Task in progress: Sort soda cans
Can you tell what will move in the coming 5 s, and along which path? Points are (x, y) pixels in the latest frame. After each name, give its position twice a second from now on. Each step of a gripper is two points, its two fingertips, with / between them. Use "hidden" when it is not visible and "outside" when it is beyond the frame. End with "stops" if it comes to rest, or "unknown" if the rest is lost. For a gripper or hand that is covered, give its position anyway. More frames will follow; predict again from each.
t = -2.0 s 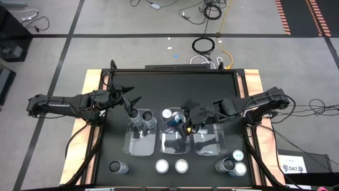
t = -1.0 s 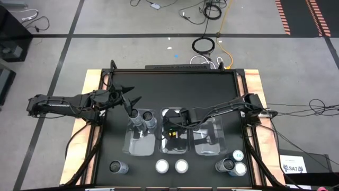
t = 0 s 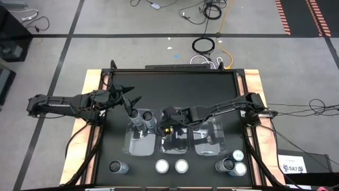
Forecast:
robot's left gripper: (135, 87)/(142, 97) (135, 87)/(142, 97) (135, 87)/(142, 97) (135, 87)/(142, 98) (142, 97)/(141, 112) (144, 104)/(144, 118) (148, 106)/(149, 121) stops
robot's right gripper: (159, 127)/(167, 121) (170, 117)/(179, 115) (213, 140)/(223, 142) (223, 151)/(233, 150) (234, 150)/(243, 148) (242, 146)/(252, 144) (247, 150)/(255, 145) (245, 159)/(251, 152) (240, 160)/(247, 154) (238, 160)/(245, 153) (237, 163)/(245, 154)

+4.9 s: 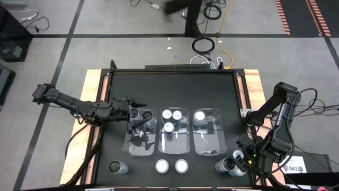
slim blue and silver can: (234, 156) (234, 156) (234, 156) (234, 156) (233, 156) (233, 157) (233, 157) (234, 153) (237, 146) (233, 139) (214, 126)
robot's right gripper: (237, 161)/(246, 153) (237, 165)/(245, 156) (237, 165)/(245, 154) (236, 162)/(243, 150) (235, 162)/(241, 150) (233, 159)/(239, 149) (234, 158)/(239, 151) (241, 151)/(247, 144) (239, 147)/(246, 141) (235, 142)/(241, 136) (220, 128)/(225, 123)

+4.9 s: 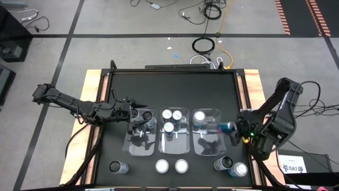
slim blue and silver can: (220, 128) (192, 119) (186, 123) (182, 126) hidden hidden (181, 129) stops
robot's right gripper: (224, 130)/(230, 125) (198, 123)/(202, 116) (187, 122)/(193, 115) (185, 128)/(190, 121) (179, 128)/(184, 121) (178, 129)/(183, 122) (178, 129)/(184, 123) (178, 130)/(185, 122) (179, 130)/(185, 122) (178, 128)/(184, 121) (181, 127)/(189, 119)

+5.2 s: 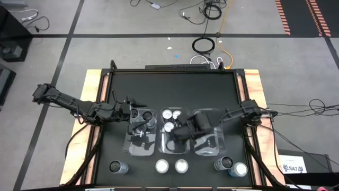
robot's right gripper: (182, 134)/(191, 127) (191, 156)/(202, 153) (182, 172)/(193, 168) (181, 167)/(192, 163) (177, 169)/(186, 163) (174, 170)/(186, 161) (175, 169)/(188, 161) (175, 169)/(188, 162) (177, 169)/(186, 163) (176, 176)/(186, 170) (190, 159)/(200, 152)

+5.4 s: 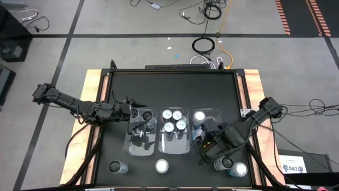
blue can with white top: (201, 143) (207, 133) (210, 125) (209, 121) stops
robot's left gripper: (148, 107)/(149, 122) (148, 108)/(149, 123) (148, 108)/(149, 123) (148, 108)/(149, 123) (148, 106)/(149, 121) (136, 95)/(142, 108) (133, 120)/(142, 128) (117, 147)/(129, 154) (106, 157)/(117, 165) (111, 157)/(121, 166) (113, 159)/(123, 168)
robot's right gripper: (198, 139)/(208, 133) (212, 131)/(222, 127) (209, 122)/(217, 117) (206, 121)/(216, 115) (205, 121)/(216, 116) (209, 116)/(220, 111) (211, 125)/(221, 117) (212, 128)/(222, 120) (211, 140)/(221, 134) (213, 151)/(222, 143) (216, 155)/(223, 145)

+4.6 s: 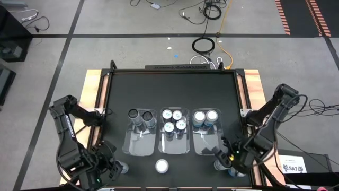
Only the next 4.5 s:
silver can with black top: (119, 168) (119, 168) (119, 168) (119, 168) (119, 168) (119, 168) (117, 168) (117, 162) (126, 145) (134, 135)
robot's left gripper: (112, 158)/(122, 167) (114, 158)/(124, 166) (116, 159)/(126, 168) (113, 160)/(125, 168) (111, 162)/(123, 170) (110, 163)/(122, 171) (112, 166)/(121, 172) (101, 163)/(111, 169) (114, 141)/(122, 146) (124, 129)/(133, 134)

